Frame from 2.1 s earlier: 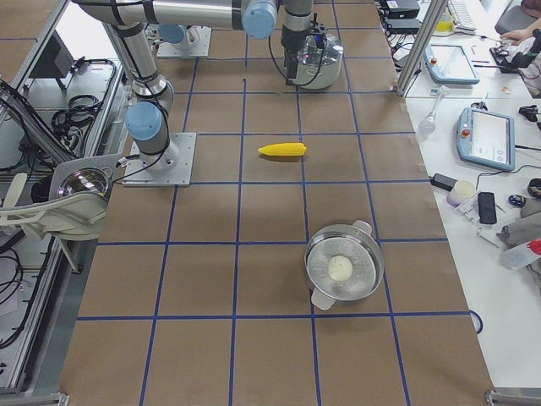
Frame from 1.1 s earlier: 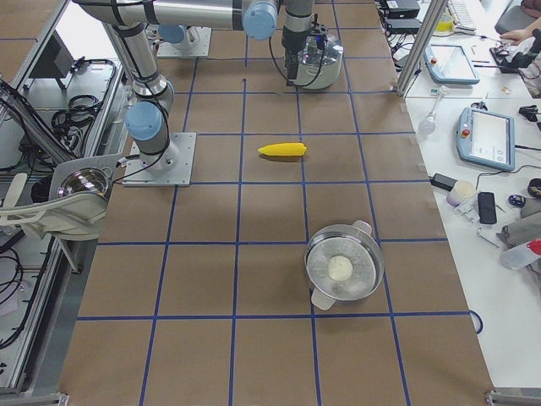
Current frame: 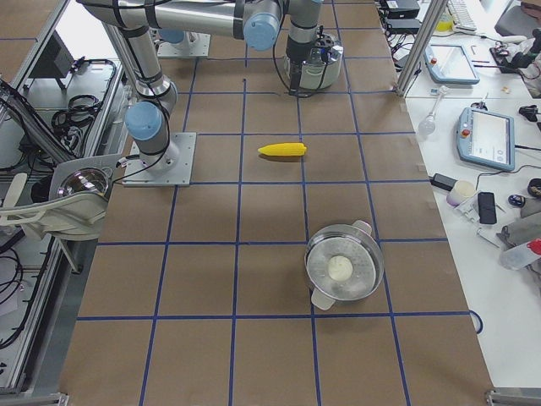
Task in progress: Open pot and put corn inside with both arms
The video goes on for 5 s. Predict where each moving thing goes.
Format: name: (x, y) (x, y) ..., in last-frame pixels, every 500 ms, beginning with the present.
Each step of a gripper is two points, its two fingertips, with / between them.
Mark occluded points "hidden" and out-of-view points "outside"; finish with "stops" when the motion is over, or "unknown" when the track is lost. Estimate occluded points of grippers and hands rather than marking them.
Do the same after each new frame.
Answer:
robot's right gripper: (292, 75)/(291, 93) (289, 70)/(289, 87) (291, 74)/(292, 91) (303, 90)/(303, 107) (304, 114)/(304, 131) (293, 126)/(293, 142) (290, 130)/(290, 147) (289, 133)/(288, 149) (288, 134)/(288, 150) (287, 138)/(287, 154) (285, 145)/(286, 160)

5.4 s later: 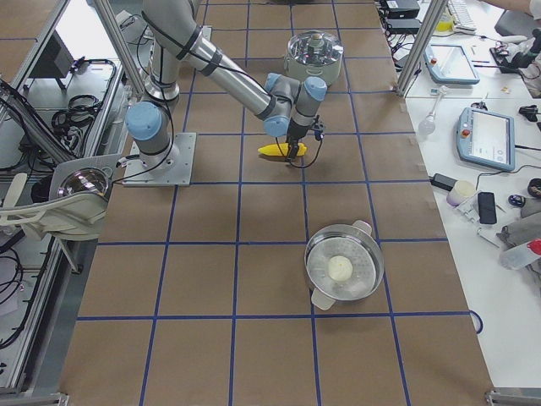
yellow corn cob: (283, 150) (289, 147) (299, 131) (308, 115) (308, 101) (308, 87) (309, 79) stops
robot's right gripper: (288, 146)/(288, 160) (293, 148)/(293, 155) (307, 140)/(307, 147) (315, 114)/(315, 120) (314, 95)/(313, 101) (316, 83)/(315, 89) stops

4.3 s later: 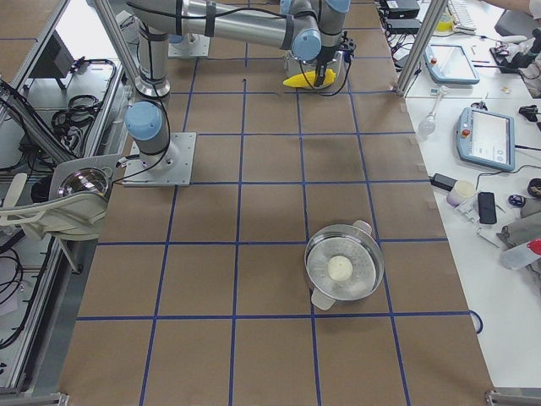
yellow corn cob: (310, 79) (311, 80) (311, 81) (312, 82) (312, 83) (312, 85) (312, 84) (313, 82) (314, 71) (317, 59) (319, 46)
robot's left gripper: outside outside outside (301, 1)/(305, 11) (316, 25)/(320, 36) (319, 33)/(323, 44) (317, 37)/(318, 44) (319, 27)/(321, 33) outside outside outside
robot's right gripper: (317, 81)/(317, 87) (317, 82)/(317, 88) (318, 82)/(318, 88) (319, 84)/(319, 90) (319, 88)/(319, 94) (319, 88)/(319, 94) (319, 88)/(319, 94) (320, 85)/(320, 91) (325, 74)/(324, 80) (328, 53)/(327, 59) (328, 44)/(328, 49)

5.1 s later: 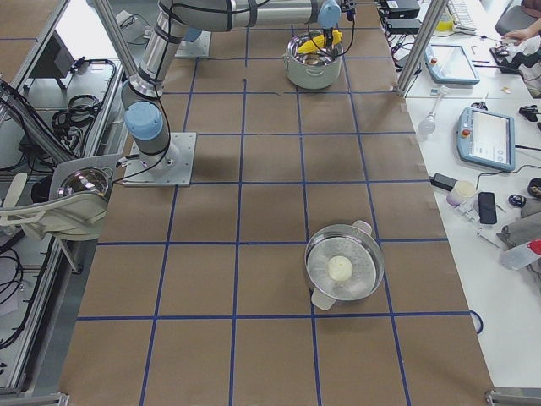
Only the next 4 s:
yellow corn cob: (320, 42) (318, 50) (317, 57) stops
robot's left gripper: outside (297, 8)/(296, 13) (297, 20)/(296, 25) (297, 18)/(296, 25) outside/(297, 8) outside outside outside outside
robot's right gripper: (326, 44)/(327, 49) (321, 43)/(323, 50) (320, 38)/(326, 52) (325, 48)/(329, 62) (317, 66)/(320, 83) (307, 65)/(308, 82) (302, 57)/(302, 74) stops

